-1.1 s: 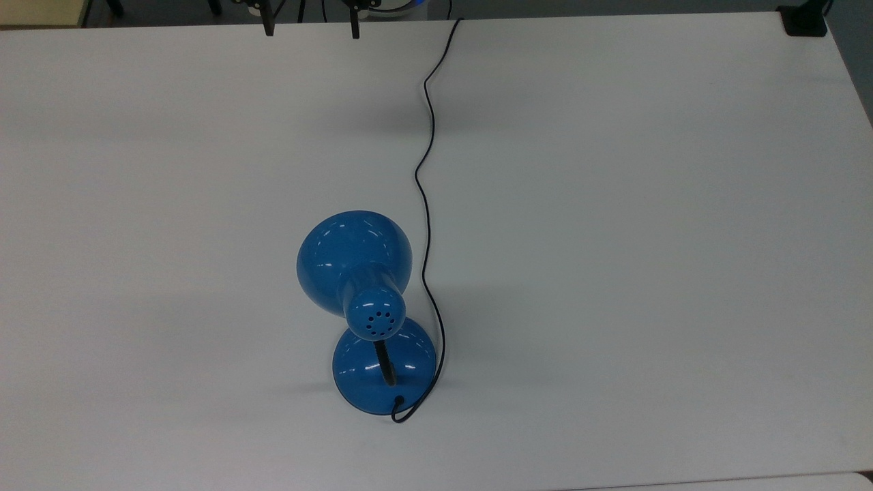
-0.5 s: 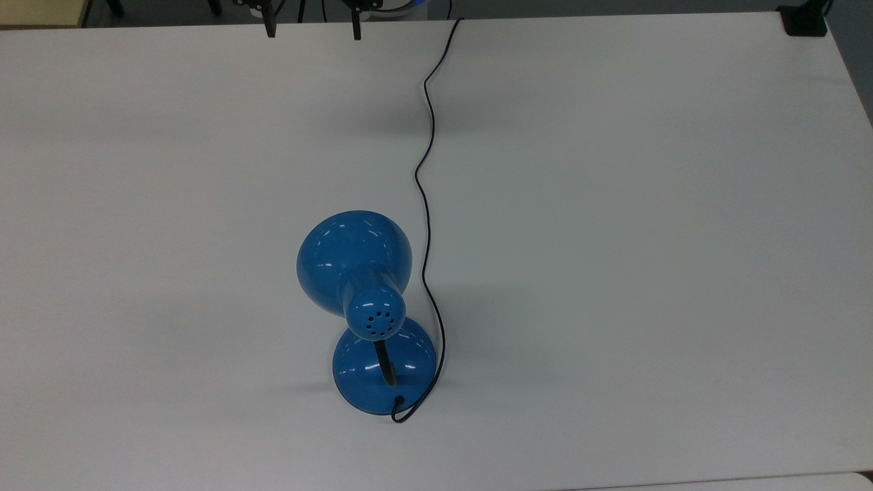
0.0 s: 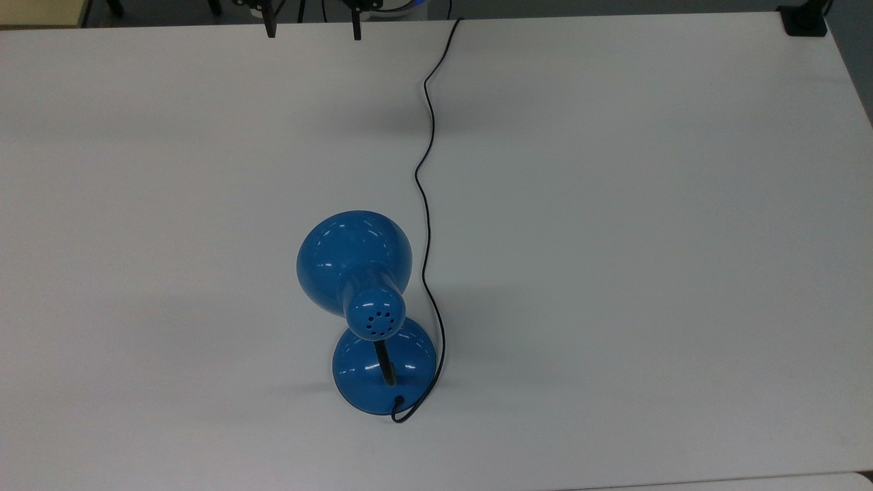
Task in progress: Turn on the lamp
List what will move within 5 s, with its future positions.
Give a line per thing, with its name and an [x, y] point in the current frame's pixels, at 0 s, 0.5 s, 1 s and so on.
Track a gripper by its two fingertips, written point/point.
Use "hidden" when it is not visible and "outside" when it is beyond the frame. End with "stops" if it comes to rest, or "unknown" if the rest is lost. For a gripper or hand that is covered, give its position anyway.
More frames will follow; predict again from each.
black two-finger gripper: [271, 37]/[357, 40] [270, 40]/[356, 38] [272, 54]/[353, 45] [298, 101]/[342, 96] [336, 180]/[345, 179] [366, 260]/[373, 259] [381, 300]/[388, 299] [387, 320]/[394, 318] [381, 324]/[388, 322] [377, 326]/[383, 325] [377, 329]/[383, 327]

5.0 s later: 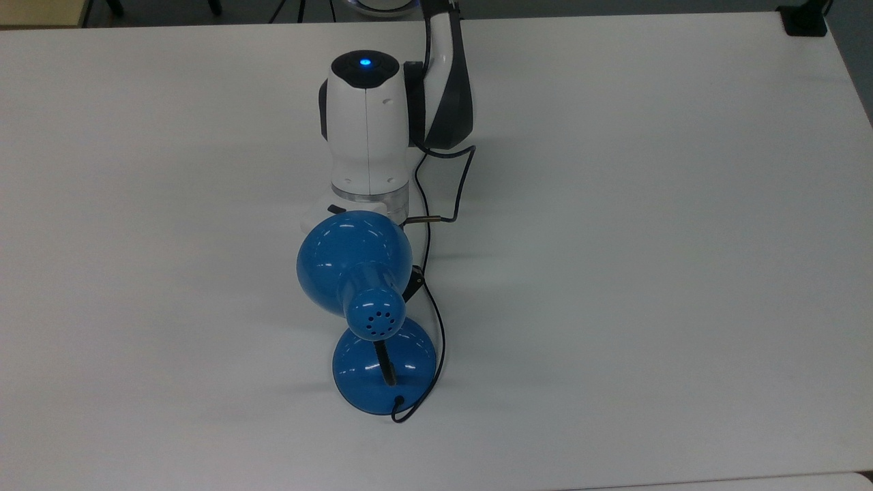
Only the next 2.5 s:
black two-finger gripper: [377, 329]/[383, 327] [378, 331]/[384, 330] [378, 331]/[385, 330] [374, 309]/[381, 308] [354, 230]/[384, 227] [325, 126]/[393, 122]

